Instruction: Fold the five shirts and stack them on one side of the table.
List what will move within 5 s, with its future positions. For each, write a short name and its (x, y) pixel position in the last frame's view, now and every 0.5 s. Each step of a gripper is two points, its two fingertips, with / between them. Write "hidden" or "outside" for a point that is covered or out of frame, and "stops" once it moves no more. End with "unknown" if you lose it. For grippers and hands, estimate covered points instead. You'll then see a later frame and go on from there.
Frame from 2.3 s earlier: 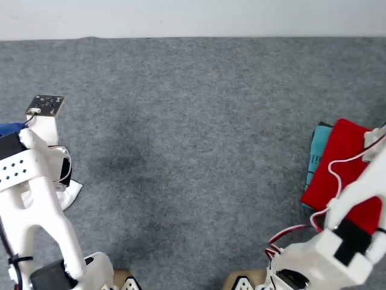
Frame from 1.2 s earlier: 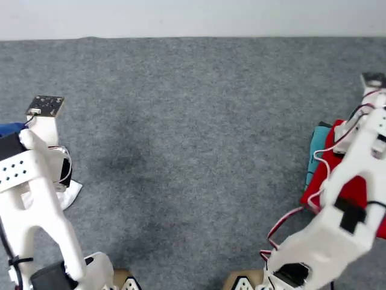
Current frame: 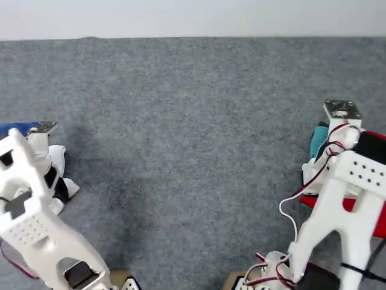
white printed T-shirt: (33, 181) (31, 169) (103, 154) (160, 144) (174, 150) (175, 152) (175, 152) (175, 152) (173, 151) (171, 149) (155, 138)
left gripper: (64, 201)/(45, 195) (60, 138)/(53, 137) (154, 103)/(148, 100) (206, 94)/(200, 90) (190, 113)/(173, 107) (135, 146)/(113, 142) (91, 188)/(68, 185) (81, 193)/(67, 191) (76, 181)/(68, 181) (67, 165)/(62, 165) (64, 174)/(59, 174)
right gripper: (306, 190)/(318, 193) (306, 190)/(318, 193) (303, 204)/(314, 207) (303, 204)/(314, 207) (303, 204)/(314, 207) (299, 203)/(310, 206) (294, 202)/(304, 204) (293, 202)/(303, 204) (271, 195)/(283, 193) (235, 182)/(249, 173) (214, 123)/(224, 119)

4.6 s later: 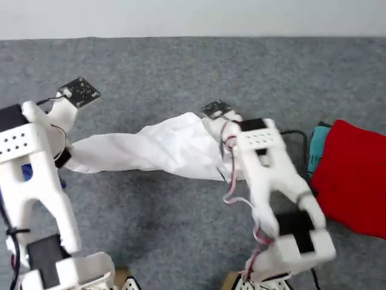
white printed T-shirt: (170, 149) (151, 136) (151, 134) (150, 134) (148, 135) (147, 135) (147, 135) (150, 137) (160, 142) (169, 146) (173, 150)
left gripper: (65, 162)/(60, 162) (64, 176)/(59, 176) (68, 186)/(63, 186) (68, 189)/(63, 189) (69, 192)/(65, 192) stops
right gripper: (228, 180)/(242, 169) (211, 109)/(220, 106) (207, 112)/(216, 109) (197, 122)/(207, 117) (188, 116)/(201, 109) (183, 112)/(200, 104) (185, 125)/(198, 118) (191, 134)/(199, 129) (202, 143)/(210, 139) (213, 152)/(221, 149) (216, 169)/(224, 166)

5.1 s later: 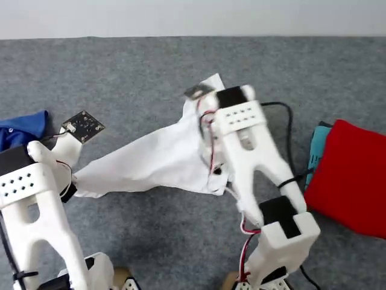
white printed T-shirt: (174, 151) (174, 151) (174, 151) (174, 151) (177, 137) (181, 120) (182, 109) (171, 131) (166, 163) (168, 184) (176, 163)
left gripper: (71, 193)/(66, 193) (71, 193)/(66, 193) (71, 193)/(66, 193) (71, 193)/(66, 193) (71, 144)/(65, 143) (73, 82)/(64, 80) (68, 30)/(58, 26) (38, 37)/(30, 29) (4, 116)/(0, 111) (26, 110)/(21, 107) (112, 66)/(106, 63)
right gripper: (217, 173)/(224, 169) (199, 196)/(212, 187) (205, 193)/(215, 186) (210, 189)/(218, 185) (235, 148)/(242, 144) (265, 99)/(272, 94) (289, 65)/(296, 61) (297, 99)/(305, 94) (314, 134)/(324, 125) (303, 127)/(313, 121) (263, 101)/(269, 98)

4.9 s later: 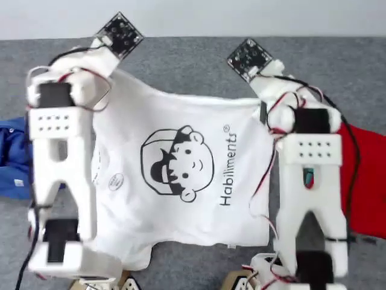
white printed T-shirt: (175, 169) (178, 140) (177, 127) (172, 143) (173, 159) (174, 162) stops
left gripper: (109, 74)/(103, 71) (121, 37)/(114, 33) (114, 21)/(107, 17) (114, 79)/(108, 76) (110, 146)/(104, 145) (112, 193)/(106, 193) (120, 205)/(100, 199) (107, 176)/(92, 173) (107, 183)/(95, 178) (111, 170)/(99, 165) (115, 151)/(104, 148)
right gripper: (263, 109)/(269, 105) (262, 78)/(268, 74) (265, 79)/(271, 76) (266, 121)/(272, 118) (266, 146)/(272, 143) (267, 166)/(273, 163) (266, 175)/(280, 174) (258, 151)/(274, 149) (258, 148)/(273, 145) (252, 142)/(265, 138) (244, 135)/(256, 131)

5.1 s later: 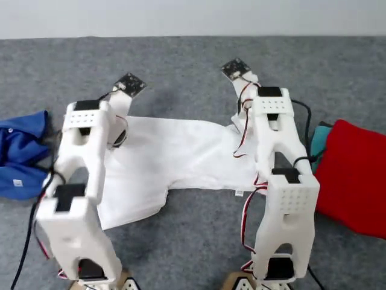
white printed T-shirt: (174, 162) (174, 162) (174, 162) (174, 162) (174, 162) (174, 162) (174, 162) (174, 162) (174, 162) (176, 160) (181, 156)
left gripper: (116, 147)/(105, 145) (111, 146)/(102, 143) (105, 139)/(97, 137) (97, 135)/(88, 132) (63, 150)/(56, 148) (30, 166)/(25, 163) (3, 178)/(0, 175) outside outside outside outside
right gripper: (242, 134)/(255, 129) (257, 132)/(269, 128) (259, 123)/(271, 120) (231, 128)/(243, 125) (205, 145)/(216, 140) (179, 162)/(189, 155) (155, 179)/(164, 170) (138, 195)/(148, 187) (122, 212)/(131, 205) (115, 203)/(122, 197) (125, 168)/(130, 163)

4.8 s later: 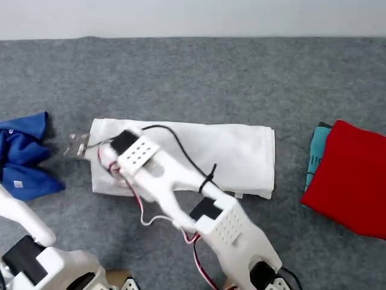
white printed T-shirt: (180, 158) (182, 155) (182, 155) (182, 155) (182, 155) (182, 155) (182, 155) (182, 155) (182, 155) (186, 155) (189, 156)
left gripper: outside (3, 178)/(0, 175) (3, 178)/(0, 175) (5, 178)/(0, 175) (6, 177)/(0, 175) (7, 175)/(0, 174) (12, 185)/(4, 184) (17, 195)/(7, 195) stops
right gripper: (119, 175)/(124, 170) (134, 157)/(139, 152) (141, 153)/(148, 146) (153, 145)/(163, 137) (154, 155)/(164, 148) (154, 166)/(165, 159) (197, 153)/(211, 149) (241, 141)/(259, 140) (244, 153)/(265, 155) (250, 157)/(267, 158) (250, 156)/(258, 155)

